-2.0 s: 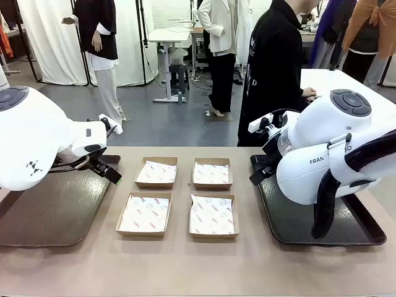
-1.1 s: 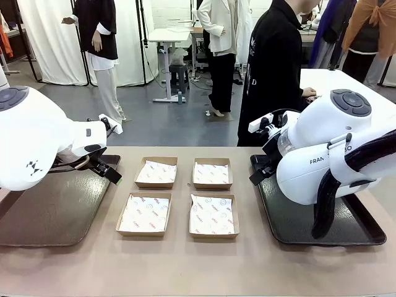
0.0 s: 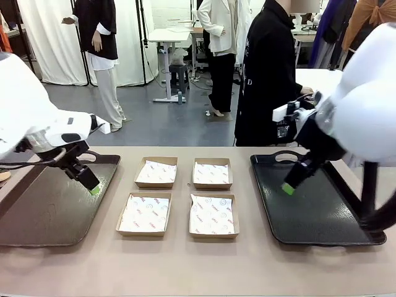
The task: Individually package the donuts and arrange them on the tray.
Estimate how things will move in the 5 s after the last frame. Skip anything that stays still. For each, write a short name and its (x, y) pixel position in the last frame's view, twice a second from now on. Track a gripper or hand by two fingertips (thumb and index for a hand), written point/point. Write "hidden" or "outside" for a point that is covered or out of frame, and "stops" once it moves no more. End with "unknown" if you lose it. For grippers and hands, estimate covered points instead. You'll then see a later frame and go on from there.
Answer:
red glazed donut: hidden (321, 92) (316, 93) (301, 97) (276, 99) (239, 103) (219, 113) (207, 124) (201, 129) (196, 131) (196, 131)
white-striped dark sprinkle donut: (306, 98) (301, 93) (296, 92) (283, 93) (260, 93) (233, 95) (219, 104) (210, 113) (201, 115) (194, 117) (194, 117)
yellow glazed donut: hidden (330, 99) (319, 101) (295, 102) (260, 102) (217, 103) (193, 111) (178, 121) (169, 128) (163, 131) (163, 131)
chocolate sprinkle donut: hidden (302, 100) (296, 98) (275, 98) (244, 96) (211, 95) (194, 101) (183, 110) (171, 114) (164, 116) (163, 116)
small black serving tray: hidden (316, 101) (309, 102) (291, 102) (262, 101) (227, 104) (206, 113) (193, 124) (184, 129) (179, 131) (179, 131)
hand on the left: outside outside (308, 108)/(303, 114) (278, 106)/(273, 111) (238, 103)/(233, 107) (195, 101)/(191, 104) (171, 106)/(167, 109) (155, 115)/(150, 117) (142, 121)/(137, 124) (134, 125)/(129, 128) (134, 124)/(129, 128)
hand on the right: (308, 93)/(313, 92) (301, 87)/(307, 88) (304, 88)/(309, 90) (296, 91)/(301, 92) (279, 94)/(284, 96) (253, 102)/(259, 104) (239, 114)/(245, 117) (232, 125)/(238, 129) (226, 129)/(233, 132) (221, 131)/(228, 132) (221, 131)/(228, 132)
robot's left gripper: (95, 193)/(75, 177) (83, 187)/(62, 173) (85, 171)/(67, 171) (47, 132)/(47, 158) (13, 140)/(16, 170) (1, 146)/(6, 177) stops
robot's right gripper: (310, 175)/(289, 191) (333, 174)/(311, 192) (324, 175)/(305, 178) (344, 165)/(346, 138) (364, 186)/(366, 155) (391, 196)/(395, 163) stops

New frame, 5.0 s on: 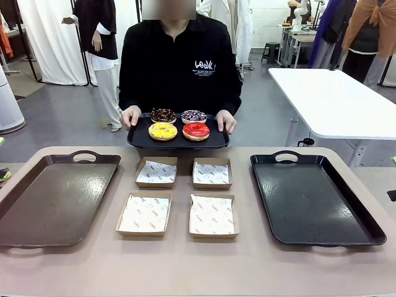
red glazed donut: (196, 131) (204, 128) (213, 124) (217, 121) (210, 119) (205, 118) (204, 118) (203, 117) stops
white-striped dark sprinkle donut: (194, 117) (202, 114) (211, 111) (215, 109) (208, 108) (204, 107) (203, 107) stops
yellow glazed donut: (163, 131) (172, 127) (182, 123) (186, 120) (180, 118) (176, 117) (174, 117) stops
chocolate sprinkle donut: (163, 116) (173, 113) (183, 110) (187, 107) (180, 106) (176, 106) stops
small black serving tray: (179, 131) (188, 127) (197, 123) (201, 120) (195, 118) (191, 117) stops
hand on the left: (134, 124)/(129, 128) (144, 120)/(139, 124) (155, 116)/(150, 120) (160, 114)/(155, 117) (154, 113)/(148, 117) (150, 112)/(144, 116) (148, 113)/(143, 116) (147, 113)/(142, 116) (148, 112)/(143, 115) stops
hand on the right: (221, 131)/(228, 132) (229, 127)/(236, 128) (237, 124)/(243, 125) (239, 121)/(246, 123) (233, 120)/(240, 121) (229, 119)/(236, 120) (226, 118)/(234, 120) (224, 117)/(232, 119) stops
robot's right gripper: (390, 196)/(394, 164) (390, 196)/(394, 164) (353, 174)/(346, 145) (293, 169)/(264, 153) (282, 186)/(249, 180) (281, 190)/(249, 186) (280, 192)/(247, 188) (273, 198)/(239, 192) (256, 198)/(224, 195) (248, 201)/(217, 200) (251, 213)/(221, 213)

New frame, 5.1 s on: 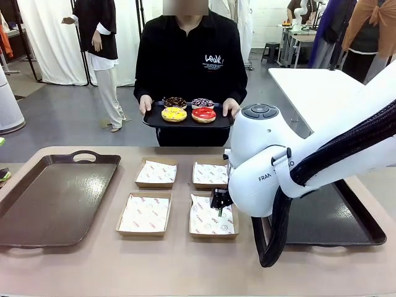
paper-lined cardboard box: (214, 216) (214, 216) (214, 216) (211, 211) (210, 187) (213, 150) (209, 133) stops
red glazed donut: (204, 114) (204, 115) (204, 115) (204, 115) (203, 115) (202, 115) (202, 115) (201, 114) (196, 108) (195, 111) (207, 127)
hand on the right: (225, 115)/(233, 117) (225, 116)/(234, 117) (225, 115)/(234, 117) (225, 115)/(234, 117) (224, 114)/(233, 116) (213, 108)/(217, 113) (195, 104)/(193, 112) (191, 109)/(191, 118) (186, 103)/(183, 111) (182, 104)/(178, 111) (189, 121)/(190, 132)
robot's right gripper: (250, 214)/(220, 214) (235, 216)/(229, 216) (235, 216)/(229, 215) (232, 212)/(232, 212) (235, 184)/(234, 184) (238, 141)/(238, 141) (231, 127)/(230, 127) stops

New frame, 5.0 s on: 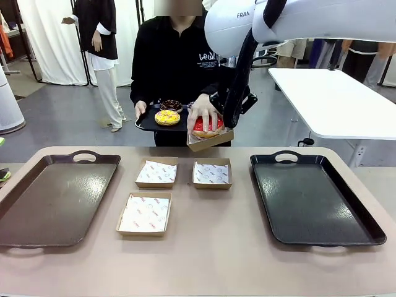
paper-lined cardboard box: (210, 133) (210, 134) (211, 134) (244, 135) (289, 146) (294, 170) (297, 181) (298, 183) (298, 183) (298, 183) (303, 190)
red glazed donut: (207, 127) (207, 131) (207, 131) (239, 134) (283, 147) (288, 171) (290, 182) (291, 183) (291, 183) (291, 183) (296, 191)
white-striped dark sprinkle donut: (198, 108) (199, 108) (192, 109) (187, 110) (186, 110) (194, 108) (200, 108) (202, 107) stops
yellow glazed donut: (167, 118) (168, 118) (161, 118) (157, 120) (156, 120) (164, 118) (170, 116) (172, 116) stops
chocolate sprinkle donut: (171, 106) (171, 106) (164, 107) (159, 109) (158, 109) (166, 107) (172, 106) (174, 106) stops
small black serving tray: (183, 118) (183, 118) (176, 118) (171, 120) (171, 121) (179, 119) (184, 118) (187, 117) stops
hand on the left: (143, 113)/(138, 118) (144, 113)/(139, 118) (136, 113)/(131, 118) (131, 115)/(126, 119) (130, 115)/(125, 120) (138, 114)/(133, 118) (144, 112)/(139, 117) (146, 111)/(141, 116) stops
hand on the right: (189, 121)/(190, 132) (196, 110)/(194, 118) (211, 107)/(216, 110) (212, 119)/(218, 121) (211, 120)/(218, 123) (218, 115)/(226, 121) (223, 114)/(231, 120) (225, 113)/(234, 120) stops
robot's left gripper: (1, 146)/(6, 177) (1, 146)/(6, 177) (1, 146)/(6, 177) (19, 150)/(14, 177) (65, 145)/(43, 164) (99, 163)/(69, 169) (111, 183)/(80, 184) (126, 192)/(95, 192) (131, 194)/(101, 194) (131, 193)/(101, 194) (132, 196)/(101, 197)
robot's right gripper: (231, 126)/(231, 126) (231, 126)/(231, 126) (231, 126)/(231, 126) (255, 123)/(255, 123) (311, 135)/(311, 135) (316, 165)/(316, 165) (316, 178)/(316, 178) (317, 179)/(317, 178) (317, 179)/(317, 178) (317, 179)/(317, 178) (321, 185)/(321, 185)

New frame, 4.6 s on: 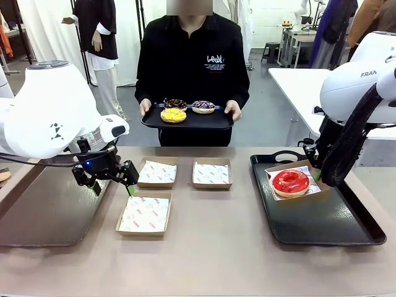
paper-lined cardboard box: (298, 183) (304, 192) (303, 199) (301, 202) (301, 204) (303, 206) stops
paper-lined cardboard box: (145, 214) (145, 214) (145, 214) (145, 214) (145, 214) (145, 214) (145, 215) (144, 216) (144, 190) (147, 160) (154, 138)
red glazed donut: (291, 183) (298, 193) (298, 200) (296, 203) (296, 204) (298, 206) stops
hand on the right: (226, 112)/(235, 119) (227, 112)/(235, 119) (227, 111)/(235, 118) (226, 111)/(235, 118) (226, 111)/(235, 118) (226, 111)/(235, 118) (226, 111)/(235, 118) (226, 111)/(235, 118) (225, 110)/(234, 118) (225, 109)/(234, 117) (217, 105)/(225, 112)
robot's left gripper: (131, 194)/(101, 194) (134, 198)/(102, 199) (137, 210)/(106, 211) (139, 212)/(108, 214) (139, 210)/(114, 210) (136, 210)/(120, 209) (131, 210)/(126, 210) (127, 210)/(127, 210) (123, 190)/(122, 190) (125, 149)/(125, 149) (133, 133)/(133, 133)
robot's right gripper: (317, 179)/(317, 178) (324, 187)/(324, 187) (324, 193)/(324, 193) (320, 199)/(320, 199) (323, 200)/(317, 200) (329, 200)/(313, 198) (337, 200)/(308, 197) (341, 197)/(310, 193) (360, 182)/(338, 164) outside outside

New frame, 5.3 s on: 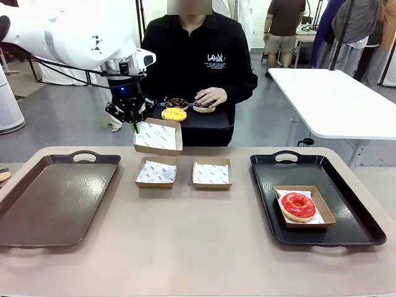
paper-lined cardboard box: (158, 137) (161, 139) (161, 139) (161, 139) (161, 140) (161, 141) (161, 141) (161, 141) (158, 138) (136, 131) (103, 143)
white-striped dark sprinkle donut: (204, 106) (204, 107) (204, 105) (183, 122) (161, 138) (165, 140) (165, 140) (165, 140) (162, 138) (142, 130) (110, 143)
yellow glazed donut: (174, 114) (174, 116) (173, 116) (174, 116) (171, 116) (171, 116) (165, 118) (161, 119) (160, 119) (166, 119) (174, 118)
chocolate sprinkle donut: (176, 105) (177, 106) (176, 106) (176, 106) (174, 106) (173, 106) (167, 108) (163, 109) (161, 109) (167, 108) (176, 106)
small black serving tray: (189, 116) (189, 118) (188, 118) (188, 118) (185, 118) (186, 118) (180, 120) (175, 120) (174, 121) (180, 120) (189, 118)
hand on the left: (149, 110)/(144, 115) (150, 111)/(145, 116) (149, 111)/(145, 116) (149, 111)/(145, 116) outside outside outside outside outside (141, 111)/(136, 117) (148, 113)/(144, 118)
hand on the right: (198, 101)/(195, 98) (196, 108)/(192, 106) (195, 106)/(190, 101) (169, 114)/(166, 119) (149, 126)/(148, 143) (185, 101)/(188, 110) (220, 115)/(226, 119) (216, 118)/(222, 121) (215, 119)/(221, 121) (221, 118)/(227, 120) (228, 116)/(235, 118)
robot's left gripper: (137, 132)/(137, 132) (142, 134)/(142, 134) (142, 134)/(141, 134) (142, 134)/(141, 134) (142, 134)/(141, 134) (142, 134)/(141, 134) (142, 134)/(141, 134) (142, 134)/(141, 134) (142, 133)/(141, 133) (118, 118)/(117, 118) (79, 137)/(79, 137)
robot's right gripper: outside outside outside outside outside outside outside outside outside outside (355, 110)/(336, 89)

